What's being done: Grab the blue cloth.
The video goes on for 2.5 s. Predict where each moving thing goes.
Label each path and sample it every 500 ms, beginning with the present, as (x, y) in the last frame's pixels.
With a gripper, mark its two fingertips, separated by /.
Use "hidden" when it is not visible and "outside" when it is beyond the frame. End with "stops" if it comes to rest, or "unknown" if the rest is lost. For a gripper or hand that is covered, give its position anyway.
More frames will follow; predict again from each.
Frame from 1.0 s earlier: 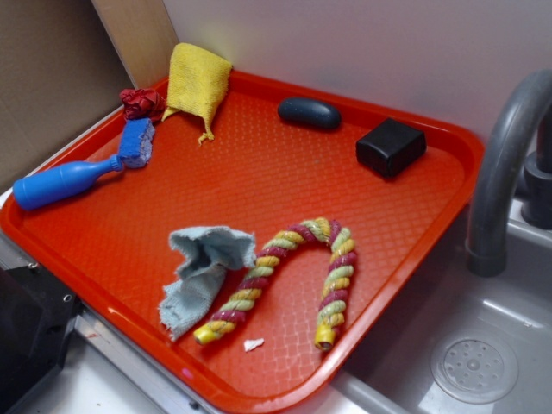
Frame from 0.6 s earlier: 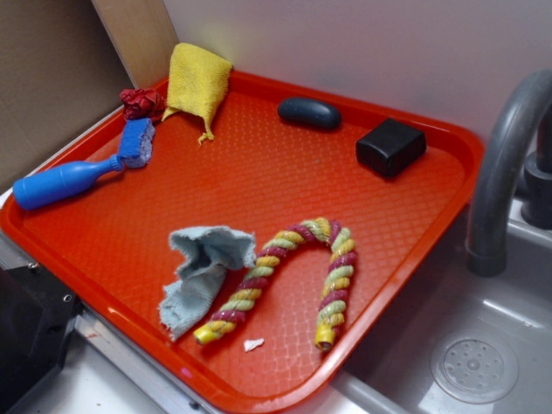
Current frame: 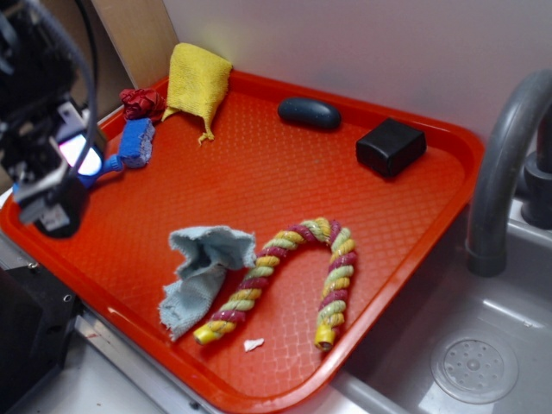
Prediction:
light blue cloth: (204, 273) (204, 273) (204, 273) (201, 272) (187, 265) (91, 185)
robot's right gripper: (99, 155)/(88, 196) (135, 177)/(120, 230) (159, 189)/(147, 246) (224, 237)/(216, 293) (204, 227)/(202, 255) (63, 116)/(67, 125)

